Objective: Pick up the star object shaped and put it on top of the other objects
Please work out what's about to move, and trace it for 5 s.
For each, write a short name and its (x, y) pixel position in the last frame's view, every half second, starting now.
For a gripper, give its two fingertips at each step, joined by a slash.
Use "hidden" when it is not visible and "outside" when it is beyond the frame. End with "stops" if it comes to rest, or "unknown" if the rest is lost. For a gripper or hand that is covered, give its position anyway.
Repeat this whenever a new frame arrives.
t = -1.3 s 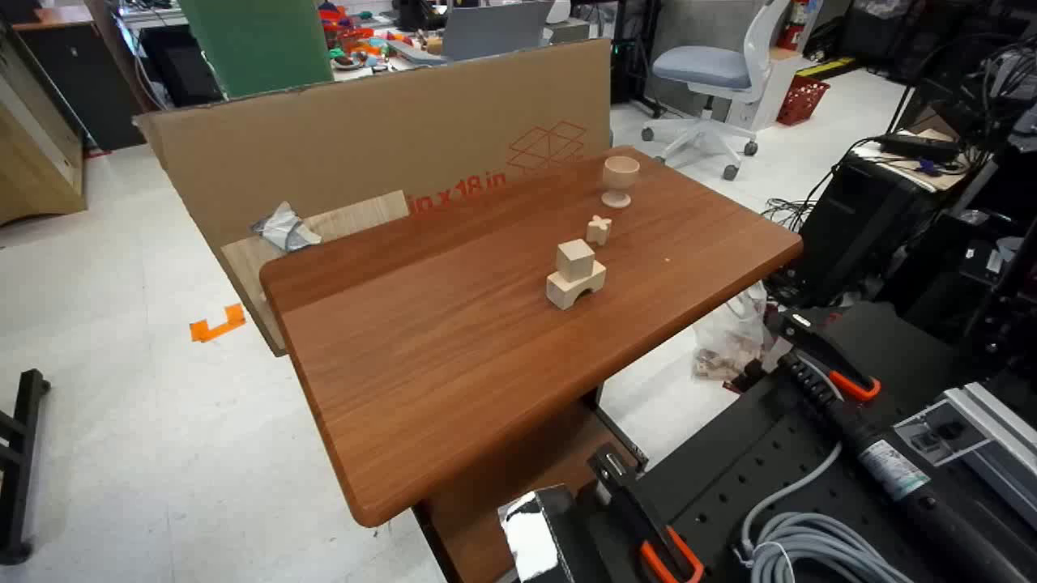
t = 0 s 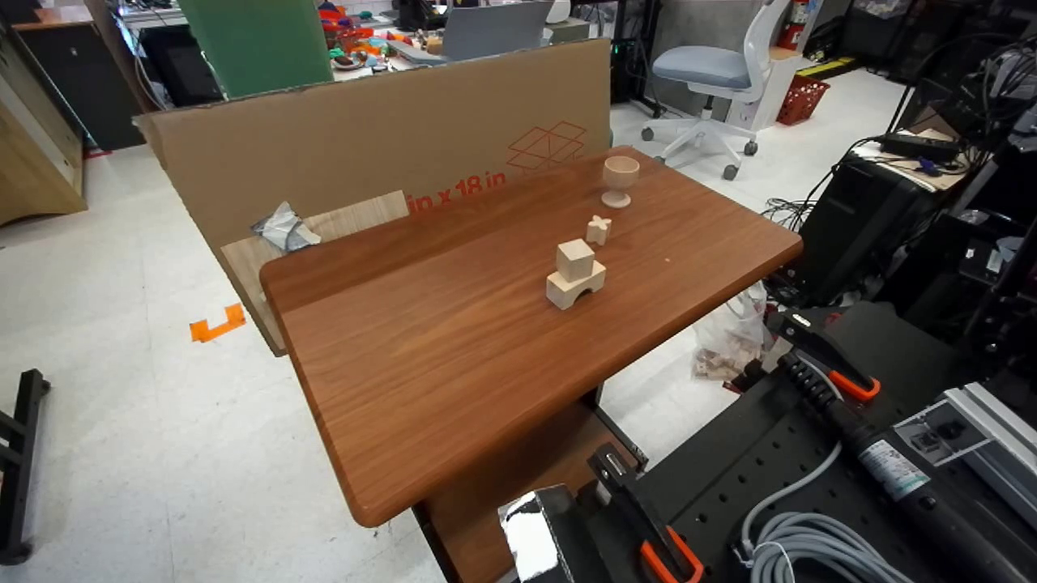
wooden star-shaped block: (598, 230) (598, 230) (598, 230) (598, 230) (598, 230) (598, 230) (598, 230) (603, 225) (621, 219) (635, 208) (618, 206)
gripper: outside (657, 23)/(570, 56) (590, 118)/(517, 138) (617, 155)/(551, 175) (635, 200)/(574, 225) (644, 198)/(589, 229) (635, 217)/(590, 254) (619, 217)/(603, 233) (641, 217)/(626, 232) (658, 196)/(638, 208) (636, 202)/(612, 212)

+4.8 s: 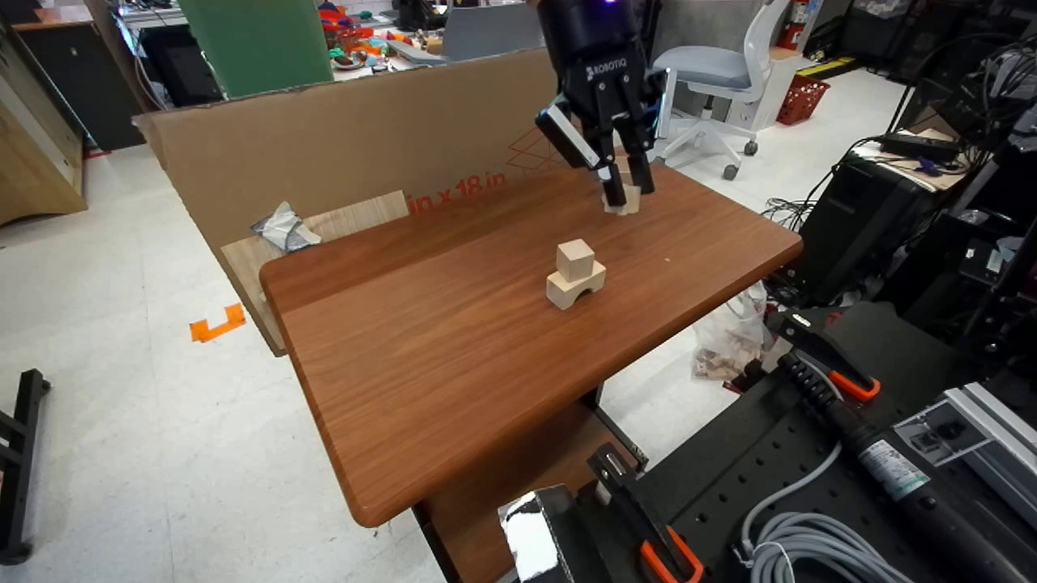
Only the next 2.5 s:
wooden star-shaped block: (627, 199) (605, 215) (584, 232) (578, 237) (584, 236) (588, 235)
gripper: (646, 194)/(623, 204) (615, 223)/(590, 234) (596, 236)/(571, 246) (597, 234)/(571, 245) (623, 232)/(580, 250) (644, 201)/(562, 235)

